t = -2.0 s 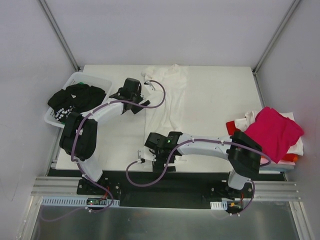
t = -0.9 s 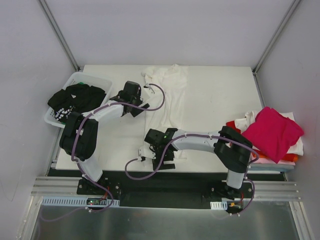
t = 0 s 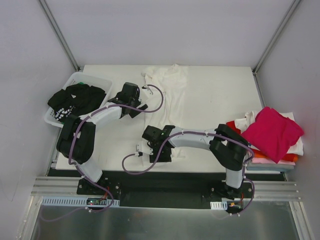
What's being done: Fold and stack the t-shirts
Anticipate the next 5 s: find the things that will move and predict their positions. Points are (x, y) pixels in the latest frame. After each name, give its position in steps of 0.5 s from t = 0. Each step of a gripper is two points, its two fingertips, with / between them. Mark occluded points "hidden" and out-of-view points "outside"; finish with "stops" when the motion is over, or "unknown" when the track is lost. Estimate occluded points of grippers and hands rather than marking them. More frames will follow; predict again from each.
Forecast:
white t-shirt: (165, 114) (164, 115) (163, 116) (163, 121) (163, 121) (164, 115) (164, 108) (164, 106) stops
robot's left gripper: (124, 96)/(134, 110) (122, 96)/(132, 109) (121, 96)/(131, 110) (121, 99)/(131, 112) (120, 102)/(130, 115) (120, 101)/(131, 114) (119, 101)/(130, 113) (118, 101)/(129, 113) (117, 100)/(128, 112) (114, 100)/(126, 111) (114, 99)/(126, 110)
robot's right gripper: (166, 162)/(164, 152) (163, 158)/(163, 157) (163, 159)/(163, 159) (163, 168)/(163, 168) (161, 160)/(161, 160) (160, 143)/(160, 143) (165, 124)/(165, 124) (169, 115)/(169, 115) (168, 112)/(168, 112) (165, 112)/(165, 107) (166, 114)/(167, 101)

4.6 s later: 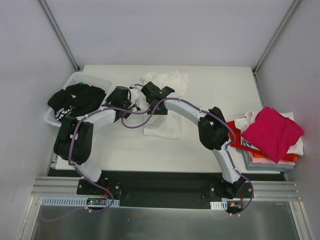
white t-shirt: (165, 104) (165, 104) (165, 104) (165, 104) (165, 104) (165, 104) (165, 104) (164, 106) (161, 123) (158, 135) (156, 131)
robot's left gripper: (114, 99)/(126, 111) (114, 99)/(127, 111) (116, 98)/(129, 110) (106, 91)/(120, 101) (99, 90)/(114, 98) (99, 89)/(114, 98) (100, 91)/(114, 100) (100, 93)/(114, 101) (100, 93)/(114, 101) (99, 93)/(113, 101) (99, 96)/(113, 104)
robot's right gripper: (165, 112)/(165, 106) (168, 114)/(170, 100) (172, 119)/(176, 102) (171, 134)/(175, 118) (168, 143)/(170, 127) (166, 141)/(168, 126) (166, 138)/(167, 126) (166, 133)/(166, 133) (162, 156)/(162, 156) (161, 175)/(161, 175) (158, 156)/(158, 156)

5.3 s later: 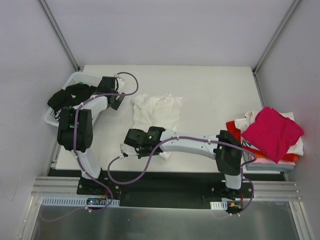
white t-shirt: (154, 125) (155, 118) (155, 116) (155, 116) (156, 113) (158, 107) stops
robot's right gripper: (155, 148)/(155, 148) (158, 127)/(158, 127) (159, 115)/(159, 114) (160, 114)/(160, 114) (162, 109)/(162, 109) (162, 101)/(162, 97) (162, 96)/(163, 85) (165, 90)/(166, 77) (167, 97)/(170, 84) (167, 99)/(169, 85) (168, 102)/(170, 89)

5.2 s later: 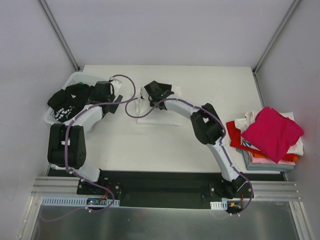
white basket of dark clothes: (78, 100) (78, 100) (78, 100) (78, 100) (78, 100) (78, 100) (81, 99) (85, 97) stops
robot's left gripper: (95, 98)/(110, 106) (96, 99)/(111, 107) (97, 103)/(112, 111) (97, 103)/(112, 111) (97, 103)/(112, 111) (97, 104)/(113, 112) (106, 103)/(120, 113) (109, 95)/(123, 105) (107, 87)/(122, 98) (119, 90)/(133, 101) (134, 100)/(144, 112)
robot's right gripper: (168, 101)/(170, 88) (170, 90)/(176, 76) (177, 105)/(188, 98) (175, 105)/(184, 106) (178, 99)/(186, 102) (179, 101)/(187, 105) (178, 101)/(186, 105) (178, 101)/(186, 105) (178, 102)/(186, 106) stops

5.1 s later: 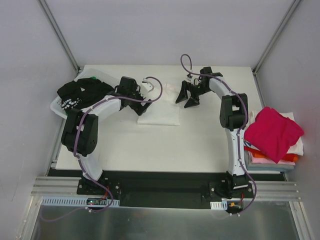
white t-shirt: (158, 105) (158, 105) (158, 105) (158, 105) (158, 106) (158, 107) (157, 109) (157, 110) (158, 111) (166, 111) (177, 112)
robot's left gripper: (136, 99)/(146, 111) (141, 99)/(150, 110) (137, 101)/(147, 113) (137, 103)/(147, 114) (137, 105)/(147, 117) (140, 110)/(150, 120) (141, 110)/(150, 121) (141, 110)/(150, 121) (139, 111)/(148, 121) (138, 110)/(147, 121) (136, 106)/(146, 117)
robot's right gripper: (176, 103)/(184, 107) (175, 103)/(183, 107) (173, 104)/(181, 108) (169, 106)/(176, 110) (168, 106)/(175, 110) (166, 108)/(173, 111) (162, 111)/(169, 115) (166, 117)/(167, 117) (168, 117)/(168, 117) (175, 113)/(175, 113) (189, 114)/(189, 114)

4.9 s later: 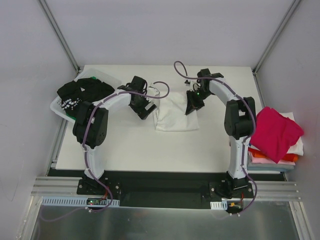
white t-shirt: (175, 112) (191, 113) (211, 116) (226, 115) (241, 116) (255, 125) (269, 117) (274, 118) (276, 122) (272, 125) (269, 125)
robot's right gripper: (187, 114)/(187, 114) (203, 114)/(204, 114) (222, 117)/(222, 118) (238, 114)/(238, 114) (251, 120)/(251, 120) (270, 134)/(270, 134) (286, 120)/(286, 120) (293, 120)/(294, 120) (298, 129)/(299, 129) (291, 133)/(292, 133) (274, 129)/(291, 130)

